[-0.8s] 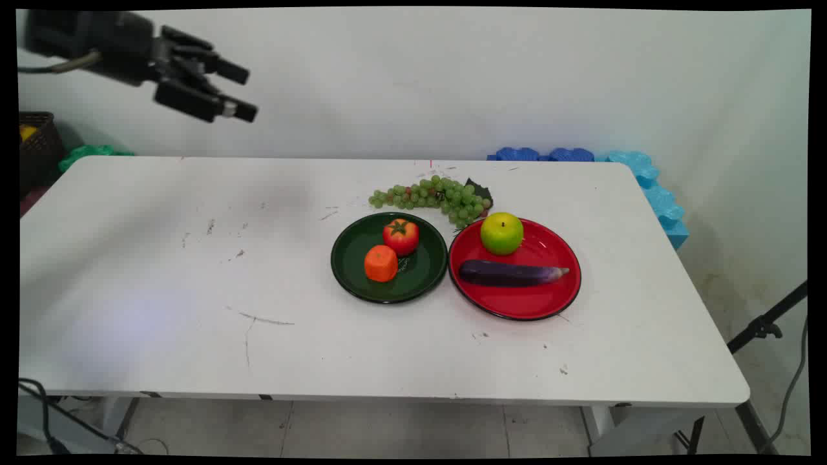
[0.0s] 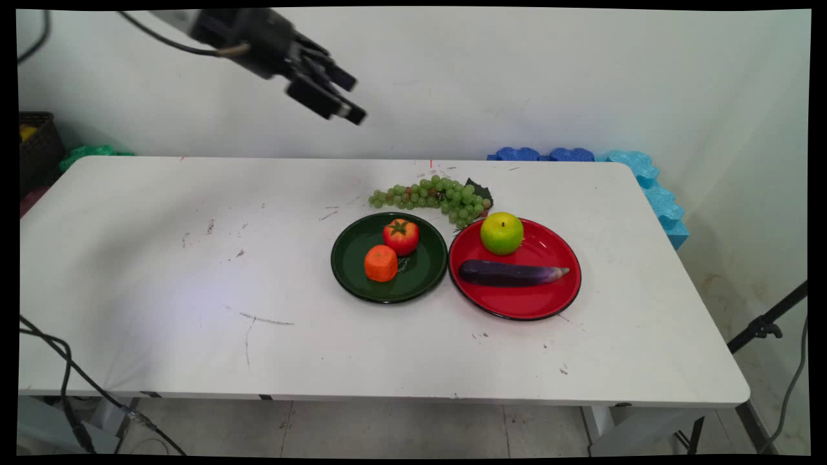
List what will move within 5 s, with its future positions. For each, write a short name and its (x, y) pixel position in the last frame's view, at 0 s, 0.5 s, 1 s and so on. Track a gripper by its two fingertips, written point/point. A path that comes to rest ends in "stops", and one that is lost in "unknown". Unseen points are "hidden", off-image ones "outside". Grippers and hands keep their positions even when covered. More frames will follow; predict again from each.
purple eggplant: (512, 274) (512, 274) (512, 274) (512, 274) (512, 274) (511, 274) (510, 275) (514, 252) (517, 229) (477, 258) (445, 292)
black robot gripper: (363, 118)/(354, 85) (429, 158)/(416, 124) (483, 214)/(467, 178) (488, 266)/(480, 234) (487, 280)/(485, 244) (486, 282)/(486, 254) (485, 283)/(488, 265) (485, 259)/(489, 240) (485, 235)/(490, 214) (434, 263)/(444, 241) (396, 298)/(410, 275)

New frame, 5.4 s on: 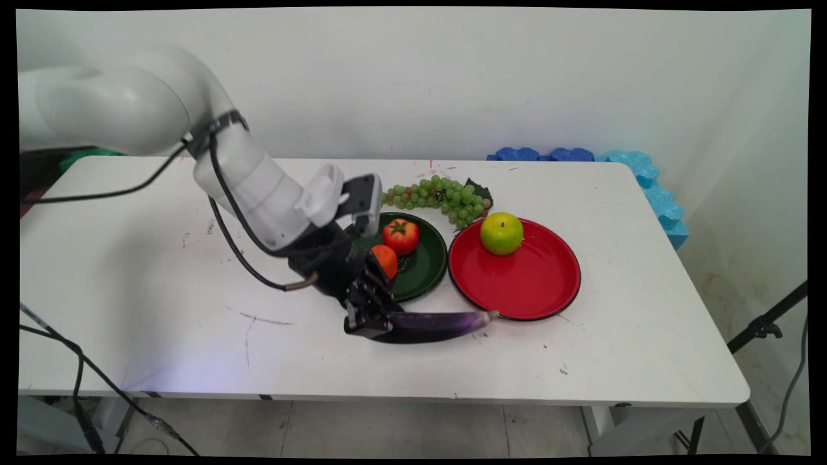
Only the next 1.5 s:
purple eggplant: (429, 327) (434, 340) (438, 347) (441, 351)
black robot gripper: (382, 332)/(399, 311) (389, 346)/(407, 326) (395, 355)/(413, 331) (395, 362)/(416, 331)

